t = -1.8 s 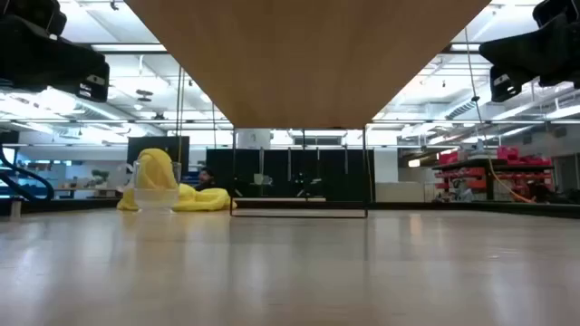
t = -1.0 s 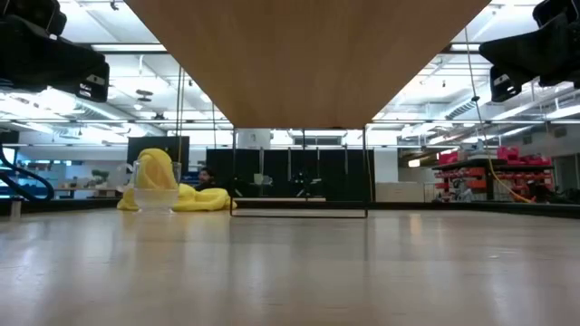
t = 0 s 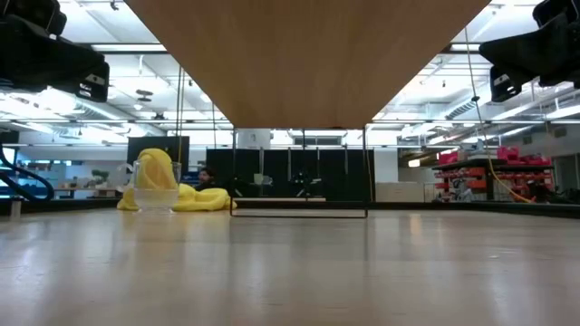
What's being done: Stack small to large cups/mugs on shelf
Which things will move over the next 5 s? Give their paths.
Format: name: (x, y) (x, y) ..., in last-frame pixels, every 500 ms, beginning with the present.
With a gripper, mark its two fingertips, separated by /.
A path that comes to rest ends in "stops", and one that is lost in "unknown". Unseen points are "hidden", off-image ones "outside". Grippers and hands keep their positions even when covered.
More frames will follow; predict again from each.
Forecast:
wooden shelf with black metal legs: (304, 81) (304, 81) (304, 81) (304, 81) (304, 81) (304, 81) (304, 81) (304, 81) (279, 81) (274, 81) (319, 89)
robot's left gripper: (101, 61)/(99, 59) (103, 54)/(100, 52) (140, 28)/(139, 24) (140, 29)/(139, 27) (141, 31)/(139, 27) (141, 34)/(140, 29) (140, 32)/(139, 26) (141, 39)/(140, 33) stops
robot's right gripper: (479, 45)/(477, 46) (479, 45)/(477, 46) (479, 42)/(477, 43) outside (456, 5)/(456, 18) (409, 51)/(412, 67) (398, 76)/(402, 92) (376, 89)/(379, 105) (351, 91)/(354, 108) (349, 99)/(350, 107) (382, 107)/(385, 113)

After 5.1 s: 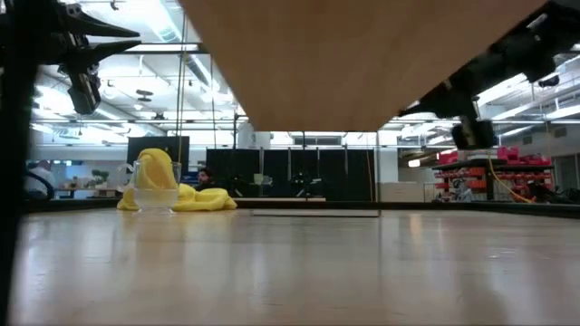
wooden shelf with black metal legs: (331, 91) (367, 101) (379, 103) (379, 103) (379, 103) (379, 103) (379, 103) (380, 103) (382, 103) (409, 103) (427, 103)
robot's left gripper: (141, 41)/(139, 36) (141, 41)/(139, 36) (140, 41)/(139, 35) outside (202, 62)/(203, 56) (271, 75)/(272, 71) (277, 74)/(278, 71) (308, 61)/(309, 57) (232, 94)/(232, 93) (277, 93)/(278, 92) (299, 82)/(299, 81)
robot's right gripper: (395, 108)/(399, 115) (429, 108)/(432, 112) (440, 104)/(441, 106) (435, 98)/(438, 104) (436, 86)/(438, 89) (444, 115)/(444, 115) (433, 118)/(433, 119) (432, 121)/(432, 121) (433, 118)/(433, 118) (432, 117)/(432, 117) (438, 109)/(438, 109)

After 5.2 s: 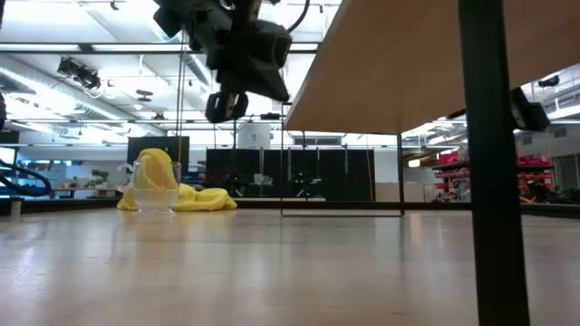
robot's left gripper: (285, 99)/(286, 98) (293, 110)/(294, 109) (298, 112)/(299, 111) (301, 112)/(301, 111) (297, 101)/(298, 99) (193, 87)/(195, 87) (170, 131)/(177, 128) (149, 156)/(158, 154) (156, 164)/(164, 163) (162, 165)/(170, 163) (164, 165)/(172, 163)
robot's right gripper: (448, 111)/(449, 112) (478, 109)/(478, 109) (491, 101)/(492, 102) (493, 92)/(493, 92) (491, 86)/(492, 87) (474, 24)/(474, 27) (468, 1)/(468, 8) (445, 30)/(449, 47) (438, 27)/(441, 45) (436, 31)/(440, 48) (478, 70)/(484, 82)

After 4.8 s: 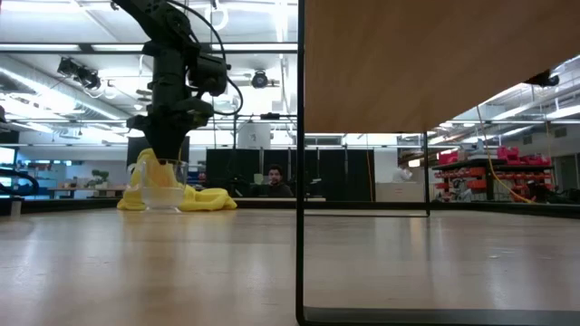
clear mug with handle: (162, 185) (162, 185) (162, 185) (163, 185) (169, 186) (175, 187) (175, 187) (175, 187) (175, 187) (193, 187) (212, 187)
robot's left gripper: (164, 165)/(172, 163) (165, 165)/(173, 163) (164, 165)/(174, 163) (164, 165)/(174, 163) (176, 164)/(185, 162) (195, 162)/(204, 158) (156, 117)/(163, 115) (122, 142)/(130, 140) (134, 171)/(142, 169) (161, 181)/(168, 178) (186, 182)/(192, 178)
robot's right gripper: (463, 64)/(469, 77) (549, 74)/(556, 87) outside outside outside outside outside outside outside outside outside

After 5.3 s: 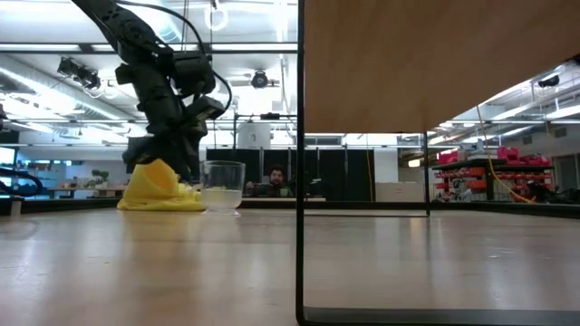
clear mug with handle: (222, 187) (237, 188) (242, 188) (242, 188) (242, 188) (247, 188) (257, 188) (266, 188) (270, 188) (270, 188) (279, 189)
robot's left gripper: (192, 180)/(199, 175) (210, 172)/(217, 167) (236, 154)/(241, 150) (190, 133)/(195, 132) (199, 151)/(205, 149) (219, 170)/(224, 168) (244, 185)/(249, 183) (278, 159)/(282, 156) (237, 146)/(240, 145) (234, 169)/(237, 169) (249, 179)/(251, 179)
robot's right gripper: (559, 35)/(563, 53) outside/(420, 11) (379, 45)/(385, 53) (385, 51)/(390, 58) (379, 71)/(385, 77) (371, 75)/(376, 81) (374, 67)/(379, 73) (374, 67)/(379, 73) stops

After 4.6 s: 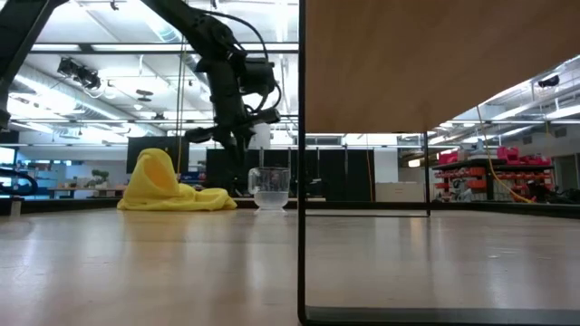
clear mug with handle: (270, 188) (282, 189) (292, 189) (294, 189) (294, 189) (294, 189) (294, 189) (294, 189) (294, 189) (295, 189) (292, 185)
robot's left gripper: (242, 169)/(245, 169) (257, 180)/(259, 179) (273, 175)/(275, 174) (274, 165)/(276, 164) (271, 114)/(272, 114) (260, 87)/(260, 86) (263, 99)/(264, 98) (261, 101)/(262, 99) stops
robot's right gripper: (379, 68)/(384, 74) (379, 68)/(384, 74) (379, 68)/(384, 74) (373, 79)/(378, 85) (331, 91)/(337, 98) (319, 109)/(327, 114) (325, 137)/(334, 141) (313, 152)/(323, 156) (305, 164)/(315, 169) (304, 174)/(314, 178) (309, 174)/(312, 176)

